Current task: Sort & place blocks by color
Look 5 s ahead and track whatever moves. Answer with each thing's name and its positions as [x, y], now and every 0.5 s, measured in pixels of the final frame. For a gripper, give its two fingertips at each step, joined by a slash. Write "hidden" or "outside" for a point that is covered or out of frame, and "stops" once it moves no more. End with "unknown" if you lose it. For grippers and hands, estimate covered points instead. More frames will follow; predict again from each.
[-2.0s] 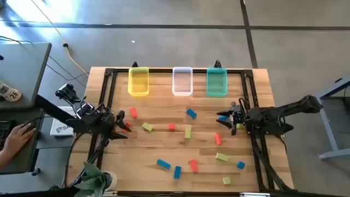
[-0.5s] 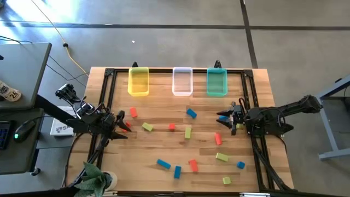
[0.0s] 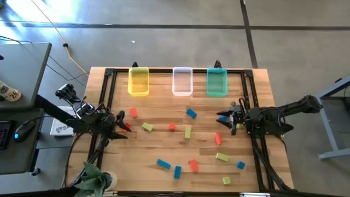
robot's left gripper: [131, 132]/[128, 138] [131, 132]/[128, 138] [131, 132]/[128, 138] [131, 132]/[128, 138] [131, 132]/[128, 138] [131, 132]/[128, 138] [131, 132]/[129, 137] [131, 130]/[129, 136] [133, 125]/[131, 130] [132, 122]/[130, 128] [132, 120]/[131, 125]
robot's right gripper: [216, 120]/[216, 114] [216, 120]/[216, 114] [216, 120]/[216, 114] [216, 120]/[216, 114] [216, 120]/[216, 114] [219, 110]/[219, 106] [228, 97]/[227, 93] [220, 92]/[223, 88] [204, 103]/[208, 99] [192, 106]/[195, 102] [190, 100]/[193, 95]

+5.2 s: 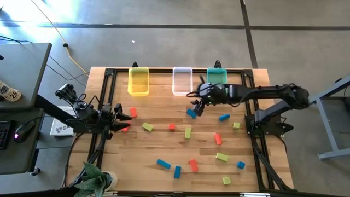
blue block: [191, 113] [191, 113] [191, 113] [191, 113] [191, 113] hidden hidden hidden hidden hidden [214, 86]
robot's left gripper: [132, 120]/[131, 125] [132, 120]/[131, 124] [132, 120]/[131, 125] [132, 120]/[131, 125] [133, 116]/[132, 120] [129, 111]/[128, 115] [126, 101]/[127, 106] [130, 100]/[132, 104] [138, 104]/[140, 108] [136, 110]/[140, 112] [132, 118]/[136, 119]
robot's right gripper: [191, 103]/[194, 97] [189, 111]/[194, 105] [189, 114]/[194, 109] [190, 117]/[195, 112] [192, 116]/[194, 114] [192, 103]/[195, 101] [203, 85]/[206, 84] [213, 79]/[217, 78] [215, 83]/[218, 82] [214, 84]/[220, 81] [215, 83]/[221, 79]

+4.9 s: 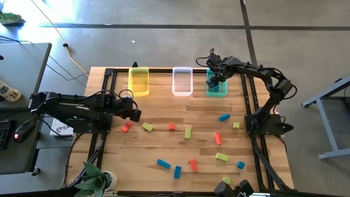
robot's left gripper: [134, 117]/[138, 118] [123, 115]/[127, 117] [121, 119]/[126, 121] [127, 122]/[132, 124] [124, 125]/[129, 128] [123, 124]/[129, 127] [123, 124]/[128, 127] [126, 124]/[128, 126] [132, 120]/[132, 121] [130, 118]/[131, 120] [127, 119]/[131, 123]
robot's right gripper: [215, 83]/[221, 79] [215, 82]/[220, 79] [214, 82]/[220, 79] [214, 82]/[220, 79] [214, 83]/[219, 79] [213, 83]/[219, 80] [212, 86]/[218, 83] [209, 88]/[215, 85] [205, 91]/[210, 88] [203, 94]/[209, 90] [203, 94]/[209, 90]

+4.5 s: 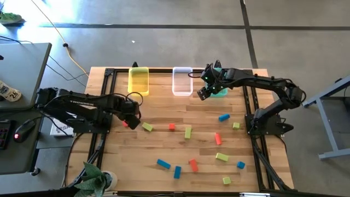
red block: [126, 123] [127, 124] [127, 124] [128, 124] [129, 121] [131, 114] hidden hidden hidden hidden hidden
robot's left gripper: [130, 118]/[131, 120] [127, 119]/[131, 123] [130, 120]/[134, 125] [131, 122]/[133, 124] [133, 119]/[135, 121] [139, 108]/[141, 110] [141, 88]/[143, 91] [141, 82]/[144, 84] [141, 82]/[145, 86] [146, 81]/[150, 85] [148, 85]/[152, 90]
robot's right gripper: [203, 94]/[209, 90] [203, 94]/[209, 90] [203, 94]/[209, 90] [203, 94]/[209, 90] [201, 99]/[206, 96] [192, 105]/[198, 102] [189, 107]/[195, 104] [189, 107]/[195, 103] [189, 108]/[195, 104] [189, 114]/[195, 112] [188, 124]/[194, 124]

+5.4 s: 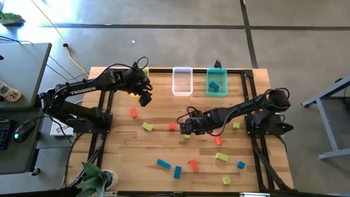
green block: [188, 132] [188, 132] hidden hidden [178, 81] [180, 80] [183, 84] stops
robot's left gripper: [148, 89]/[151, 94] [148, 91]/[151, 96] [148, 91]/[151, 96] [148, 91]/[151, 97] [148, 92]/[151, 96] [147, 92]/[152, 96] [148, 93]/[152, 97] [153, 107]/[155, 112] [153, 122]/[153, 129] [157, 139]/[155, 147] [162, 153]/[160, 160]
robot's right gripper: [185, 132]/[192, 132] [185, 134]/[192, 134] [186, 135]/[189, 135] [180, 121]/[183, 120] [175, 89]/[177, 87] [180, 83]/[182, 81] [181, 86]/[185, 82] [182, 82]/[186, 77] [181, 81]/[186, 77] [178, 91]/[184, 88] [181, 97]/[187, 93]

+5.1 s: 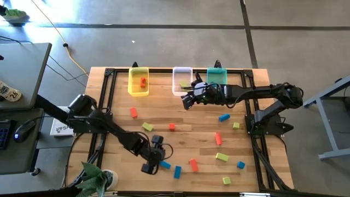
long blue block: [164, 164] [164, 164] [164, 164] [169, 141] [174, 118] [179, 98] [180, 92] [185, 86] [196, 80] hidden hidden
robot's left gripper: [163, 155]/[161, 162] [163, 160]/[160, 166] [163, 161]/[162, 163] [167, 142]/[167, 144] [173, 116]/[173, 117] [177, 97]/[178, 99] [180, 90]/[181, 92] [179, 86]/[181, 90] [177, 83]/[180, 89] [175, 82]/[179, 88] [173, 83]/[177, 89]
robot's right gripper: [182, 97]/[187, 94] [184, 99]/[190, 96] [184, 101]/[190, 98] [183, 102]/[189, 99] [184, 98]/[188, 96] [182, 93]/[186, 91] [183, 91]/[186, 89] [184, 88]/[185, 87] [200, 76]/[201, 75] [213, 70]/[214, 70] [217, 80]/[218, 79]

